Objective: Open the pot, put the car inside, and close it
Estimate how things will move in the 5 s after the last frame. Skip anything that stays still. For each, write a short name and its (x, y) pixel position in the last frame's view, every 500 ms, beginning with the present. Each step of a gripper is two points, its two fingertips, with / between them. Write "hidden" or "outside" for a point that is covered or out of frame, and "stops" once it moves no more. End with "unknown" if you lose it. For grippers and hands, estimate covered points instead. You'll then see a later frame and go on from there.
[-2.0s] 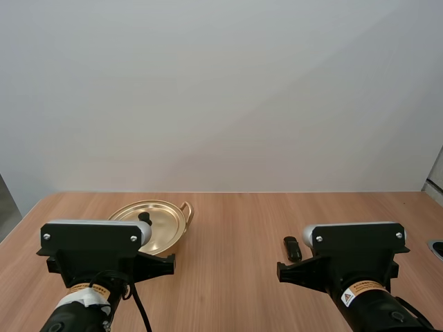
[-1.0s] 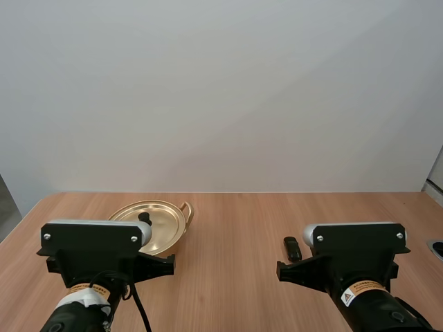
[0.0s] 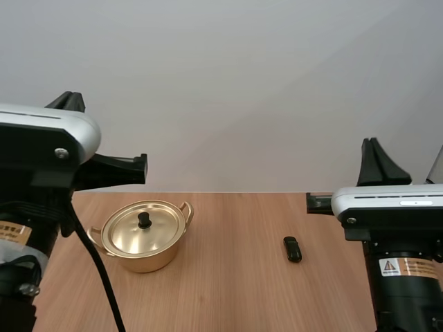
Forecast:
gold pot lid with black knob: (143, 228) (143, 228) (143, 228) (143, 228) (143, 228) (143, 228) (141, 228) (150, 168) (115, 28) (103, 0) (101, 0)
robot's left gripper: (74, 101)/(74, 101) (108, 140)/(108, 140) (120, 153)/(121, 153) (122, 183)/(139, 188) (124, 204)/(151, 211) (133, 211)/(158, 217) (135, 216)/(146, 220) (141, 153)/(154, 155) outside outside outside
robot's right gripper: (371, 145)/(371, 145) (414, 31)/(414, 31) (342, 99)/(342, 99) (315, 171)/(315, 171) (309, 206)/(309, 206) (310, 206)/(310, 206) (311, 206)/(311, 206) (307, 209)/(307, 209) (296, 191)/(296, 191) (281, 221)/(309, 212) (279, 243)/(306, 233)

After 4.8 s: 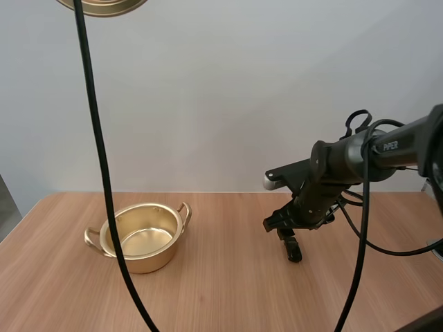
gold pot lid with black knob: (101, 0) (100, 0) hidden hidden hidden hidden hidden hidden (75, 56) (124, 162) (142, 216)
black toy car: (293, 249) (293, 249) (258, 213) (224, 177) (191, 193) (159, 222) (133, 245) (133, 245) (134, 245) (134, 245) hidden
robot's left gripper: outside outside outside outside outside outside outside outside (42, 2)/(68, 11) (122, 154)/(137, 158) (135, 202)/(147, 204)
robot's right gripper: (279, 233)/(307, 223) (280, 247)/(304, 238) (284, 241)/(297, 235) (231, 183)/(243, 175) (137, 196)/(147, 185) (146, 242)/(154, 231) (130, 246)/(142, 223) (148, 190)/(150, 187) (236, 109)/(236, 108) (322, 40)/(322, 40) (329, 39)/(329, 39)

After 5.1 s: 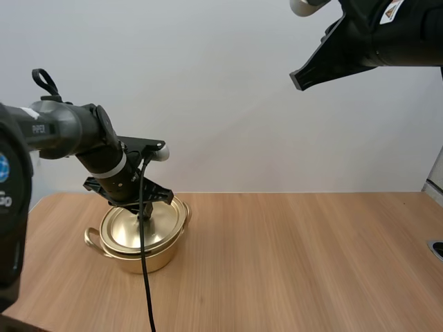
gold pot lid with black knob: (143, 223) (133, 228) (138, 229) stops
robot's left gripper: (136, 208)/(148, 210) (127, 212)/(139, 215) (121, 201)/(152, 208) (116, 150)/(153, 154) (115, 201)/(152, 208) (97, 194)/(134, 197) (115, 219)/(126, 219) (121, 213)/(133, 213) (124, 222)/(135, 221) (125, 239)/(136, 237) (125, 236)/(135, 235)
robot's right gripper: (329, 39)/(329, 39) (329, 39)/(329, 39) (328, 39)/(328, 39) (306, 101)/(306, 101) (304, 130)/(304, 130) (319, 152)/(319, 152) (332, 183)/(332, 183) (329, 220)/(329, 220) (326, 242)/(326, 242) stops

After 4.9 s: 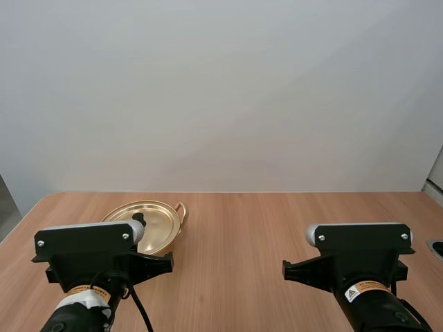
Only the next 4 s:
robot's left gripper: (124, 236)/(135, 235) (129, 235)/(131, 235) (127, 237)/(127, 237) (127, 237)/(127, 237) (131, 236)/(131, 236) (140, 237)/(140, 237) stops
robot's right gripper: (325, 243)/(325, 243) (322, 249)/(322, 249) (317, 243)/(317, 243) (311, 242)/(311, 242) (311, 243)/(311, 243) (320, 244)/(320, 244) stops

